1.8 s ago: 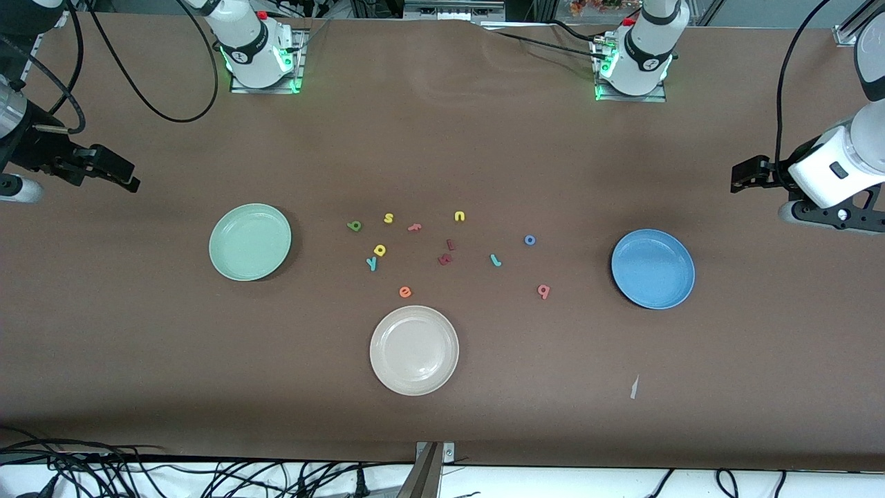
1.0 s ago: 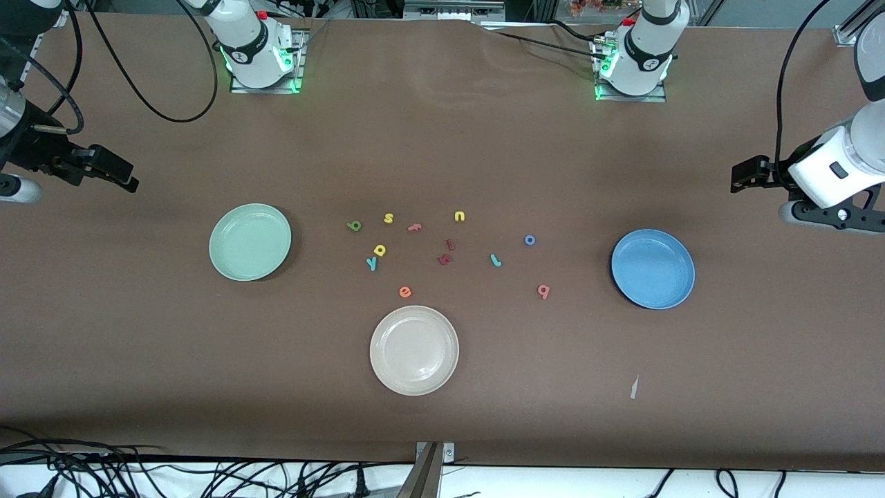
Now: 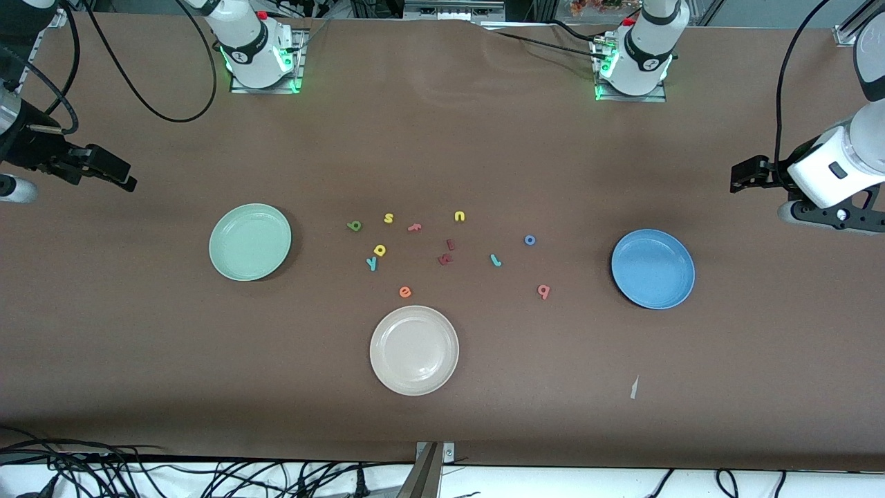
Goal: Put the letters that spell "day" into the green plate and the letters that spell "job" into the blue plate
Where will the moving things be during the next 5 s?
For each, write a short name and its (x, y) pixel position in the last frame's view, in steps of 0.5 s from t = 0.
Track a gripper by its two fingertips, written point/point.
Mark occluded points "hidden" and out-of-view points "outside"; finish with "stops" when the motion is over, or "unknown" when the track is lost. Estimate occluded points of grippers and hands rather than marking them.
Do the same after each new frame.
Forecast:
robot's left gripper: (733, 187)/(787, 195) (733, 187)/(786, 196) (731, 187)/(784, 196) (730, 188)/(783, 196) (729, 188)/(782, 197) (728, 190)/(781, 198) (708, 196)/(760, 205) (585, 234)/(628, 236) (523, 231)/(559, 229) (516, 237)/(549, 232) (508, 239)/(534, 235)
robot's right gripper: (82, 180)/(132, 187) (82, 180)/(132, 187) (82, 180)/(132, 187) (82, 180)/(132, 187) (82, 180)/(132, 187) (82, 180)/(132, 187) (84, 180)/(133, 187) (147, 186)/(197, 187) (214, 212)/(261, 210) (296, 239)/(337, 249) (330, 263)/(363, 271)

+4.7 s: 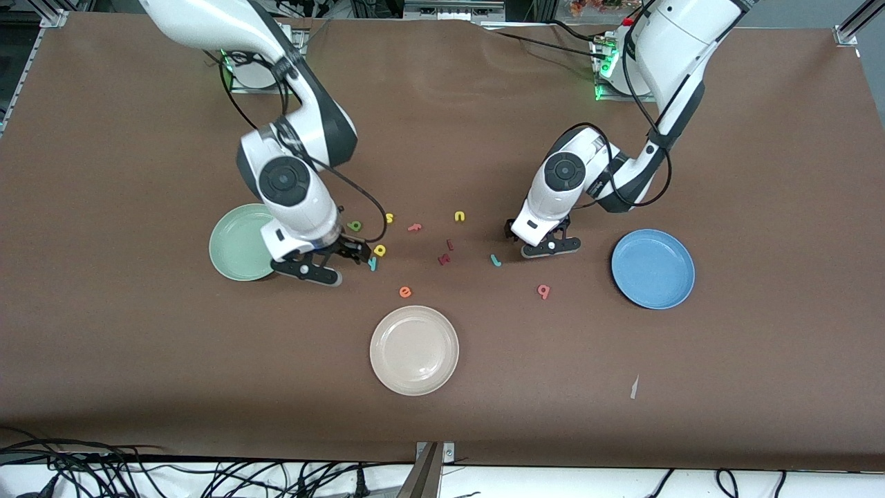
teal letter y: (372, 263) (372, 263) (372, 263) (372, 263) (372, 263) (365, 263) (313, 262) hidden (228, 228) (238, 228) (245, 228)
robot's left gripper: (515, 237)/(546, 232) (508, 239)/(532, 235) (512, 240)/(530, 237) (516, 240)/(526, 239) (531, 241)/(541, 240) (601, 259)/(612, 260) (630, 261)/(645, 265) (594, 266)/(632, 271) (517, 254)/(553, 248) (480, 253)/(512, 241) (480, 263)/(505, 251)
robot's right gripper: (318, 250)/(356, 260) (337, 261)/(367, 268) (353, 256)/(379, 262) (359, 259)/(379, 264) (367, 262)/(376, 264) (366, 266)/(375, 268) (310, 260)/(321, 262) (236, 238)/(247, 238) (228, 227)/(238, 227) (234, 226)/(250, 226) (260, 228)/(293, 228)

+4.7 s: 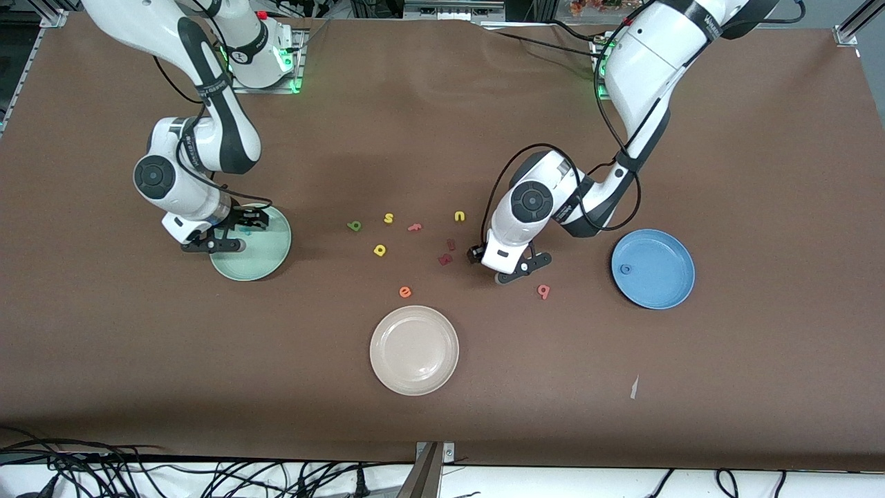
yellow letter a: (380, 250) (380, 250) (380, 250) (380, 250) (380, 250) (380, 250) hidden hidden (270, 242) hidden (270, 242)
robot's left gripper: (477, 257)/(505, 245) (482, 264)/(501, 255) (490, 263)/(494, 260) (527, 265)/(533, 263) (608, 265)/(614, 265) (637, 267)/(643, 268) (607, 270)/(638, 275) (533, 273)/(570, 281) (537, 275)/(571, 287) (533, 278)/(562, 289) (529, 283)/(552, 290)
robot's right gripper: (234, 227)/(262, 227) (286, 230)/(319, 231) (336, 240)/(367, 247) (360, 245)/(387, 256) (367, 247)/(389, 255) (373, 250)/(382, 254) (334, 247)/(345, 251) (266, 245)/(277, 246) (255, 242)/(273, 243) (270, 228)/(308, 233) (319, 219)/(353, 233)

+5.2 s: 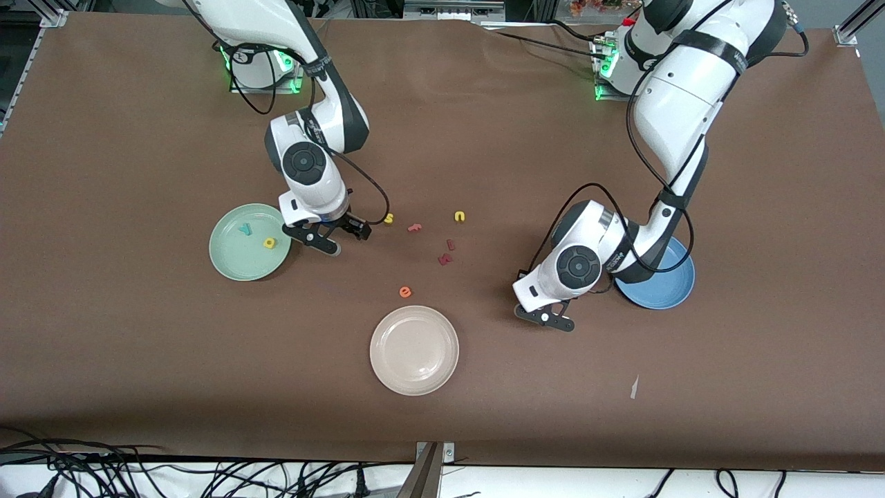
robot's left gripper: (531, 285)/(549, 291) (537, 289)/(547, 292) (590, 282)/(601, 286) (636, 259)/(647, 263) (648, 249)/(674, 256) (682, 238)/(726, 248) (723, 231)/(772, 237) (745, 205)/(801, 209) (734, 173)/(788, 179) stops
robot's right gripper: (327, 222)/(359, 236) (339, 221)/(363, 232) (347, 224)/(360, 229) (330, 222)/(343, 227) (255, 223)/(270, 226) (239, 219)/(265, 223) (205, 210)/(244, 215) (122, 184)/(169, 183) (93, 201)/(149, 201) (78, 209)/(132, 210) (61, 186)/(114, 186)

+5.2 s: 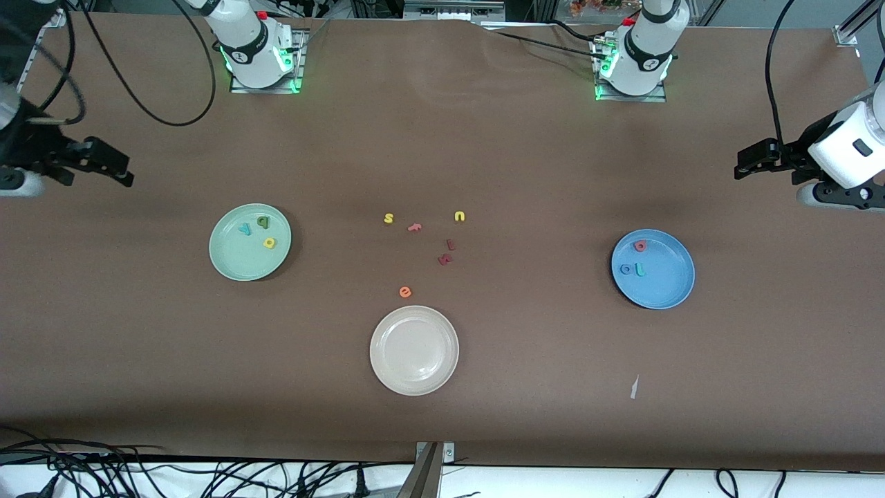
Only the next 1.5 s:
robot's right gripper: (74, 181)/(128, 182) (85, 166)/(139, 168) (89, 168)/(142, 169) (91, 174)/(144, 175)

